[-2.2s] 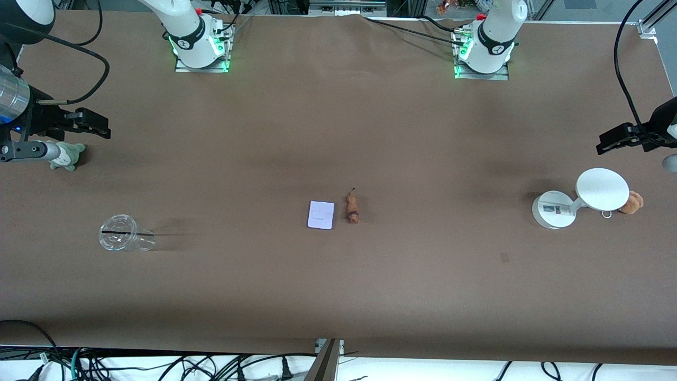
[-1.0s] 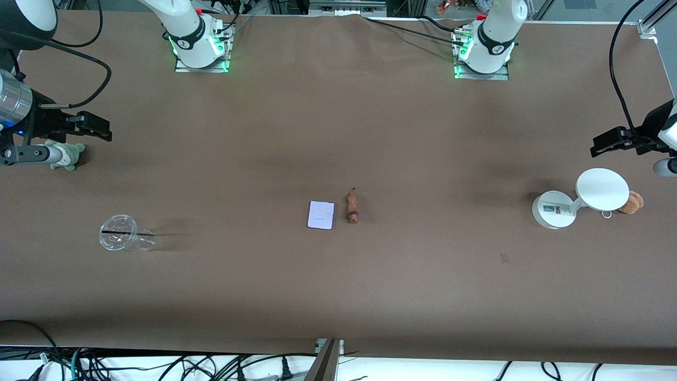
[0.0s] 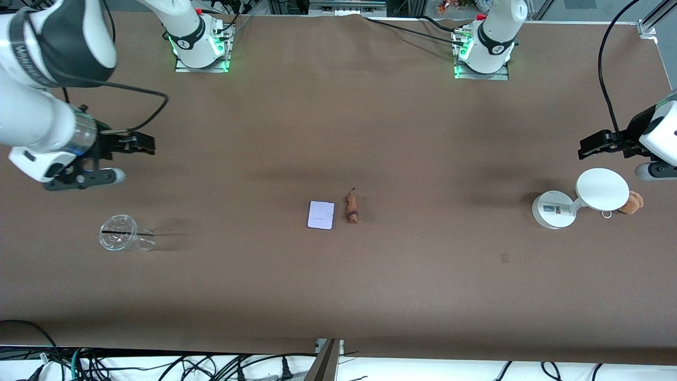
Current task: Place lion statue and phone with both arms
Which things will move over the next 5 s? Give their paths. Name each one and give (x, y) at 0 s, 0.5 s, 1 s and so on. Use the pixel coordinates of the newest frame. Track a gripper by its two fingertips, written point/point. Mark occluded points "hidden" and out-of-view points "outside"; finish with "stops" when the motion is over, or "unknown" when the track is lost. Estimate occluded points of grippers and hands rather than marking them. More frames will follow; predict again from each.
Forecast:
robot's left gripper: (581, 155)/(623, 153) (535, 165)/(572, 166) (477, 185)/(511, 184) (402, 188)/(433, 182) (354, 202)/(383, 193) (345, 209)/(370, 197) (342, 214)/(365, 200) (354, 215)/(364, 209) (376, 221)/(386, 216) (445, 221)/(457, 219) (498, 213)/(510, 214)
robot's right gripper: (112, 156)/(150, 151) (187, 173)/(224, 170) (241, 196)/(274, 196) (228, 204)/(262, 206) (219, 210)/(252, 214) (231, 215)/(263, 219) (237, 218)/(268, 221) (240, 218)/(270, 222) (263, 216)/(292, 221) (288, 212)/(316, 217) (305, 210)/(332, 215)

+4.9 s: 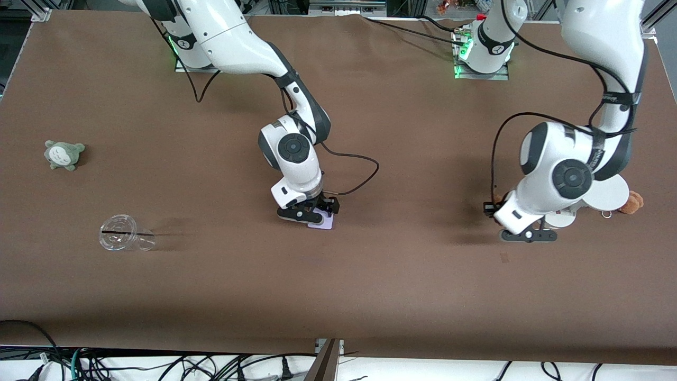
lavender folded phone: (320, 215) (320, 215) (304, 223) (275, 236) (213, 243) (185, 243) stops
robot's left gripper: (491, 214)/(504, 214) (499, 217)/(510, 218) (487, 223)/(498, 224) (484, 224)/(501, 226) (505, 211)/(537, 215) (548, 175)/(586, 178) (576, 132)/(620, 134) (576, 132)/(619, 134) (577, 133)/(620, 135) (581, 132)/(624, 133) (592, 133)/(636, 134)
robot's right gripper: (303, 210)/(329, 215) (308, 212)/(334, 217) (310, 214)/(332, 218) (275, 232)/(300, 234) (191, 245)/(218, 244) (171, 242)/(196, 240) (165, 244)/(191, 244) (163, 248)/(193, 247) (131, 238)/(167, 236) (77, 189)/(118, 185) (63, 155)/(106, 149)

